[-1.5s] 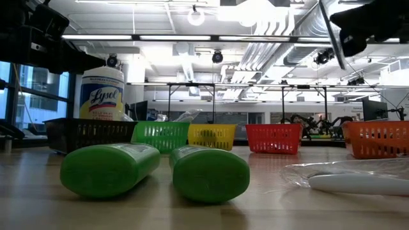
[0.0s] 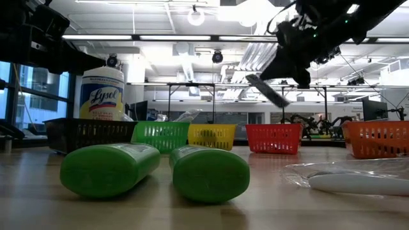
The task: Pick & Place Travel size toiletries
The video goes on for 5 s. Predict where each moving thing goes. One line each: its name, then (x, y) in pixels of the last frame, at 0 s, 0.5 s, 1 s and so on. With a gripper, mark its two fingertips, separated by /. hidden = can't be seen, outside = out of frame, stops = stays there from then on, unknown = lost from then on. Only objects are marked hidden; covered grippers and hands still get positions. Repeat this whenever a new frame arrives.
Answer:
robot's right gripper: (259, 76)/(259, 76) (265, 97)/(265, 97) (271, 110)/(271, 110) (276, 131)/(276, 131) (270, 129)/(270, 129) (247, 78)/(247, 78) (303, 1)/(303, 1) (341, 1)/(341, 1) (341, 12)/(340, 12) (332, 47)/(332, 47) (325, 55)/(325, 55)

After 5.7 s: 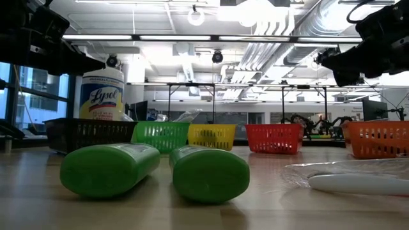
green shampoo bottle: (110, 169) (110, 169) (110, 169) (110, 169) (110, 169) (110, 169) (110, 169) (110, 169) (110, 169) (110, 169) (81, 158)
robot's left gripper: (103, 65)/(103, 65) (103, 65)/(103, 65) (103, 60)/(103, 60) (103, 60)/(103, 60) (102, 49)/(102, 49) (124, 47)/(124, 47) (169, 34)/(169, 34) (210, 28)/(192, 16) (215, 53)/(162, 37) (234, 105)/(172, 106) (240, 156)/(173, 169)
robot's right gripper: (324, 64)/(324, 64) (323, 75)/(323, 75) (323, 75)/(323, 75) (323, 75)/(323, 75) (323, 74)/(323, 74) (323, 73)/(323, 73) (323, 75)/(323, 75) (323, 76)/(323, 76) stops

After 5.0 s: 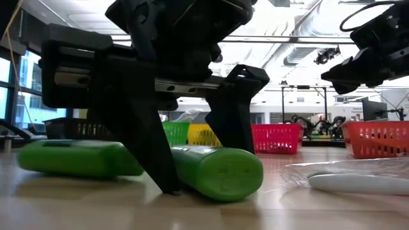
green shampoo bottle: (213, 172) (206, 165) (197, 65) (156, 9) (136, 23) (116, 38) (104, 49) (103, 57) (102, 64) (124, 53) (151, 37)
green shampoo bottle: (81, 158) (68, 162) stops
robot's left gripper: (240, 156)/(173, 169) (208, 161)/(179, 165) (209, 66)/(188, 66) outside outside (116, 25)/(109, 22) (115, 55)/(112, 51) (115, 65)/(111, 61) (114, 65)/(111, 62) (114, 65)/(111, 61) (134, 33)/(133, 29)

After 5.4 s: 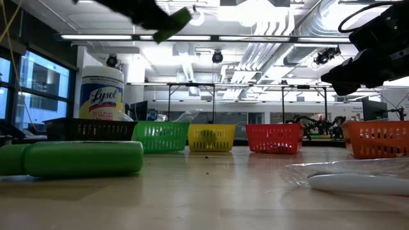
green shampoo bottle: (173, 25) (189, 52) (205, 80) (211, 98) (211, 110) (210, 121) (210, 121) (212, 121) (212, 121) (212, 120) (212, 124)
robot's left gripper: (177, 30)/(177, 28) (198, 50)/(196, 53) (213, 77)/(209, 82) (215, 101)/(210, 106) (213, 118)/(207, 124) (213, 121)/(207, 126) (214, 121)/(207, 126) (216, 120)/(207, 127) (216, 120)/(206, 127) (219, 119)/(209, 126) (219, 118)/(208, 127)

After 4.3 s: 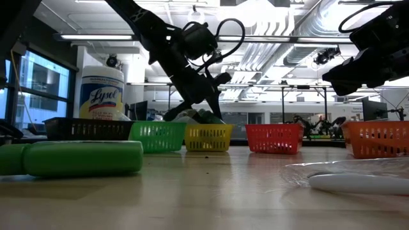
green shampoo bottle: (212, 120) (213, 121) (210, 133) stops
robot's left gripper: (217, 119)/(208, 127) (218, 119)/(209, 127) (219, 116)/(205, 127) (218, 84)/(205, 97) (179, 22)/(175, 20) (134, 8)/outside outside (102, 19)/(102, 19) (97, 39)/(97, 39) (91, 40)/(91, 40) (94, 53)/(94, 53)

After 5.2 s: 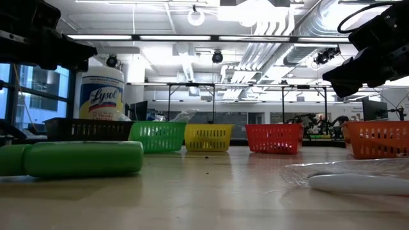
toothbrush in clear wrapper: (357, 180) (357, 180) (357, 180) (357, 180) (357, 180) (357, 180) (357, 180) (354, 179) (351, 178) (353, 175) (340, 174)
robot's left gripper: (93, 56)/(93, 56) (94, 60)/(94, 60) (94, 61)/(94, 61) (96, 65)/(96, 65) stops
robot's right gripper: (325, 78)/(325, 78) (325, 78)/(325, 78) (327, 61)/(327, 61) (313, 32)/(313, 32) (317, 23)/(317, 23) (408, 17)/(408, 17) outside outside outside outside outside

